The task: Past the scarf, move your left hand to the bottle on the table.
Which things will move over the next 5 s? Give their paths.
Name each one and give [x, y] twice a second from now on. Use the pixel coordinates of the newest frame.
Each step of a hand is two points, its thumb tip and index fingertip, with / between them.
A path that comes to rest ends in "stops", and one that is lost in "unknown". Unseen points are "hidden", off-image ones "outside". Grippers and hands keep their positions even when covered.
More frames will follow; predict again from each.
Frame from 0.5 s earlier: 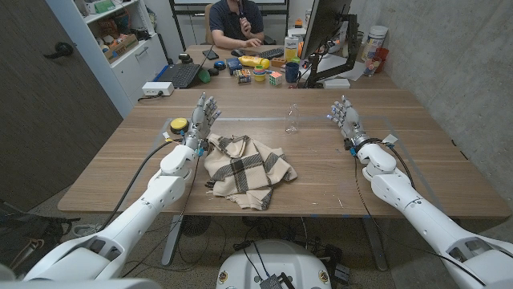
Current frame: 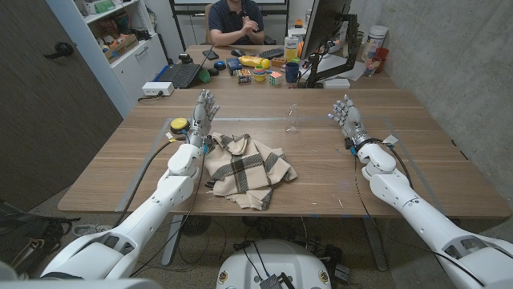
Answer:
left robot hand: [204, 90]/[209, 92] [201, 68]/[200, 63] [198, 46]/[190, 35] [213, 27]/[202, 12] [247, 18]/[233, 2] [276, 30]/[270, 0] [294, 55]/[291, 24] [297, 74]/[298, 46] [296, 92]/[303, 66] [295, 109]/[307, 87] [296, 115]/[309, 94]

